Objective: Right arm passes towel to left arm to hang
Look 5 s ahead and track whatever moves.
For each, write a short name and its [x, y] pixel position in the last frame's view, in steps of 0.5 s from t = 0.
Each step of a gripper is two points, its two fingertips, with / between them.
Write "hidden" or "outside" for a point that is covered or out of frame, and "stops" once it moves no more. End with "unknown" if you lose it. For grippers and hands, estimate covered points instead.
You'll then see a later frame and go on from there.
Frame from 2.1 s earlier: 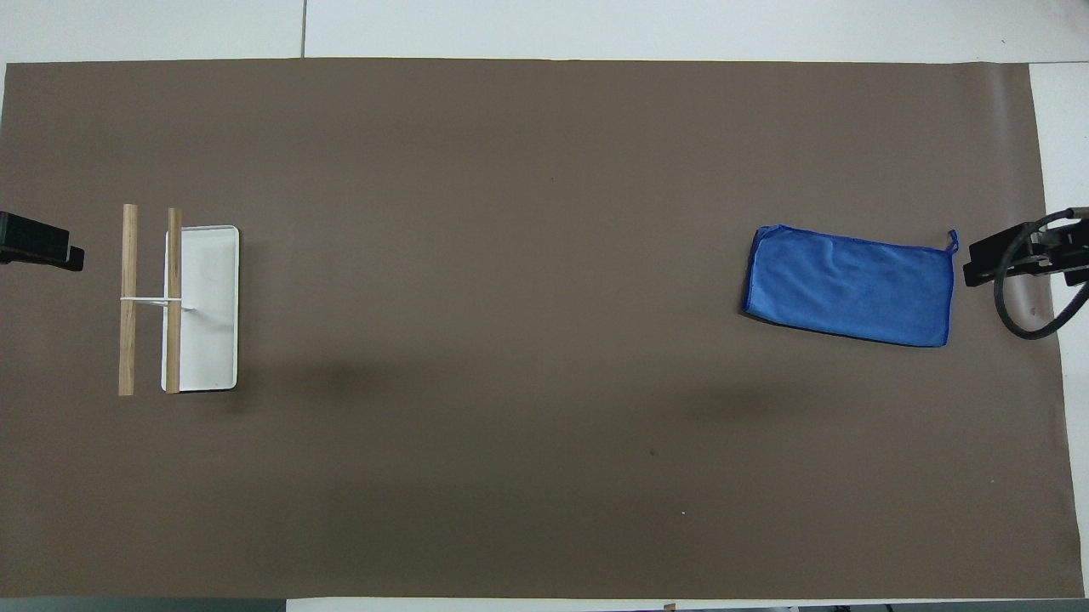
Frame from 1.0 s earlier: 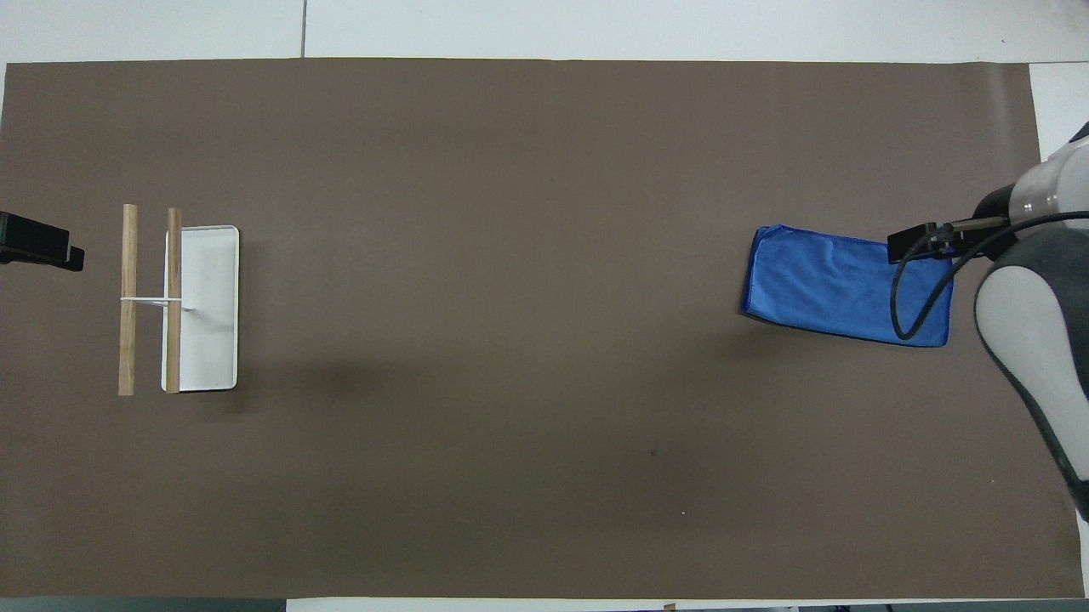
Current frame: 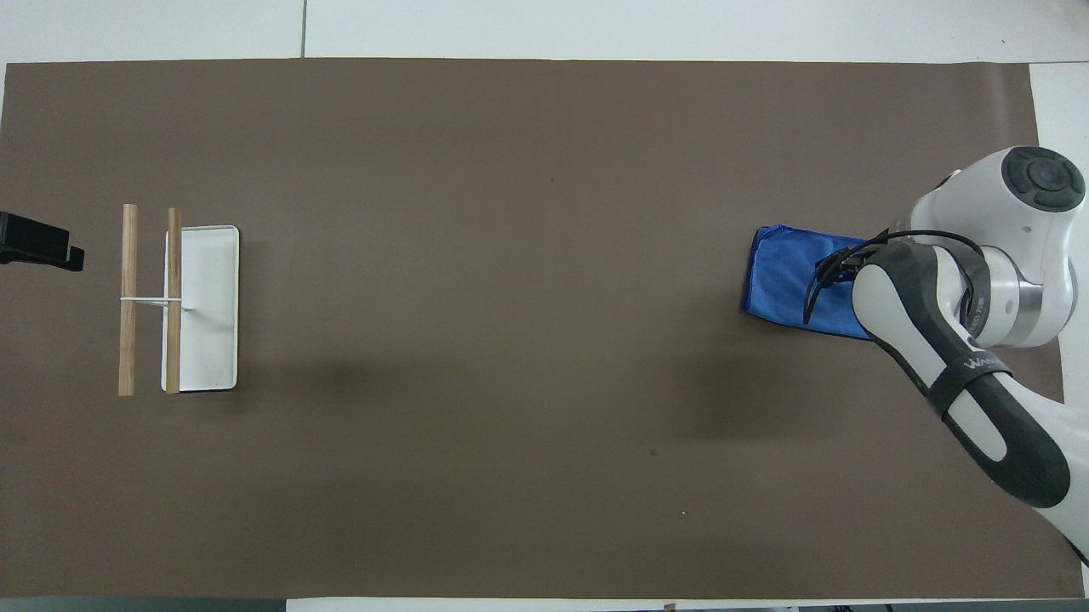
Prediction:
blue towel: [849, 287] [849, 287] [846, 286] [841, 284] [819, 264] [708, 263] [540, 294] [392, 310] [373, 313] stops
robot's left gripper: [72, 260]/outside [72, 260]/outside [72, 260]/outside [72, 260]/outside [72, 260]/outside [72, 260]/outside [83, 260]/outside [213, 254]/[130, 267] [320, 257]/[252, 289] [350, 252]/[300, 301] [363, 264]/[341, 288]
robot's right gripper: [883, 281]/[822, 283] [874, 292]/[814, 293] [868, 297]/[813, 299] [842, 295]/[834, 295] [832, 269]/[829, 269] [733, 250]/[730, 249] [543, 270]/[540, 268] [393, 293]/[391, 290] [375, 298]/[373, 295] stops

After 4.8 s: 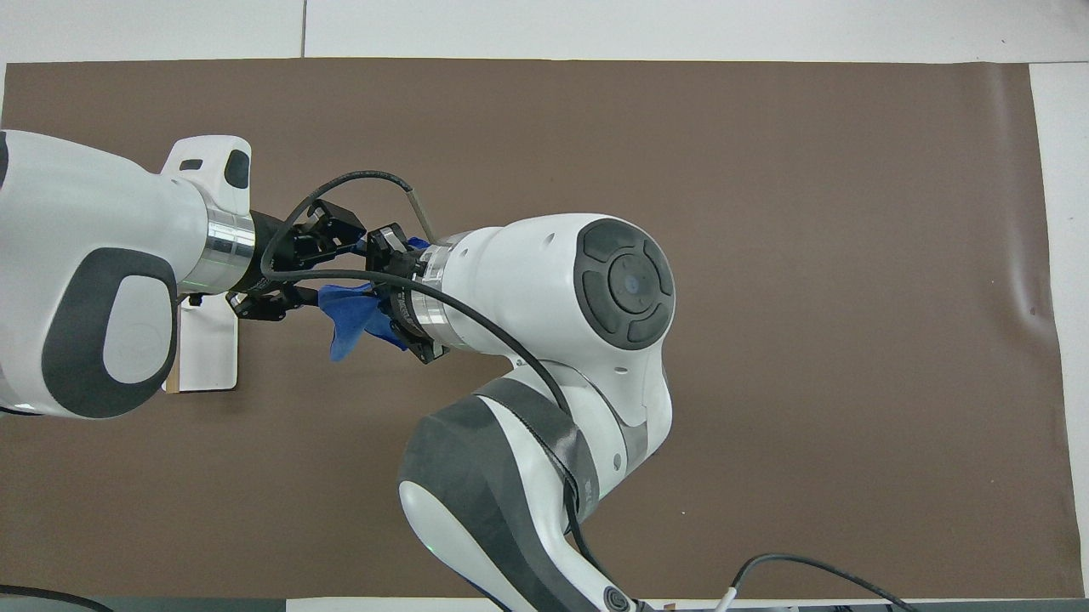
blue towel: [373, 313] [368, 311] [360, 305] [333, 286] [254, 258] [168, 254] [135, 265] [129, 272] [123, 277] [172, 275] [172, 275]
robot's left gripper: [367, 251]/[323, 297] [347, 273]/[346, 274] [328, 255]/[327, 256] [291, 233]/[291, 234] [180, 215]/[179, 216] [60, 223]/[59, 224] outside outside outside outside [44, 218]/outside
robot's right gripper: [374, 299]/[373, 296] [375, 299]/[373, 296] [377, 302]/[374, 295] [492, 292]/[446, 243] [702, 245]/[634, 218] [907, 245]/[826, 233] [1036, 282]/[939, 278] [1058, 286]/[962, 282] [1053, 295]/[958, 293] [1063, 297]/[968, 293] [1062, 290]/[967, 286]

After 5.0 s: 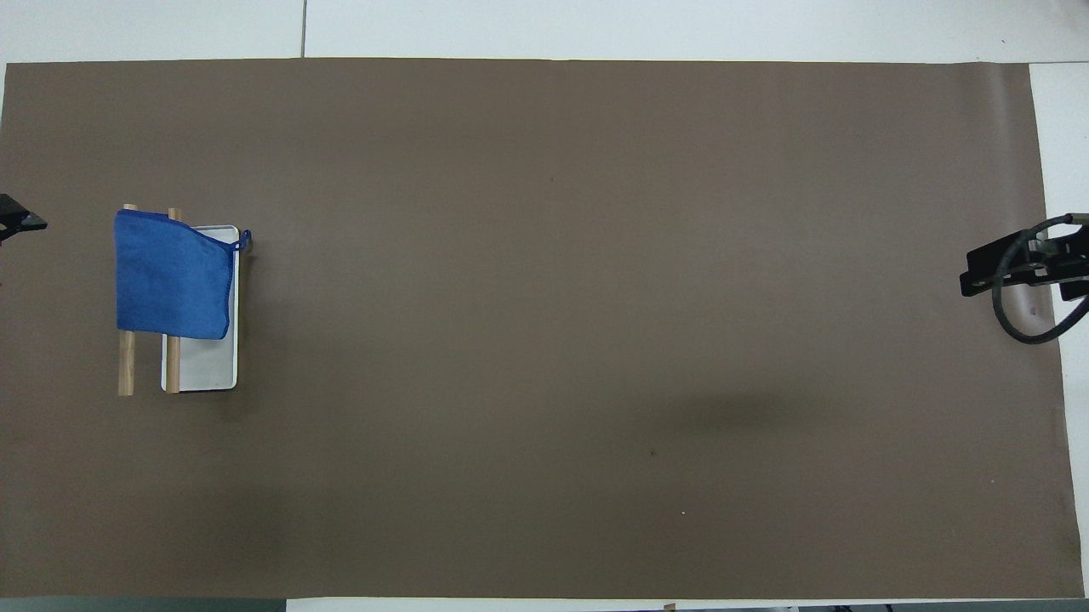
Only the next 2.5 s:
robot's left gripper: [36, 220]/outside [120, 203]/[46, 227] [109, 224]/[26, 233] [100, 262]/[15, 266] [86, 271]/outside [86, 269]/outside

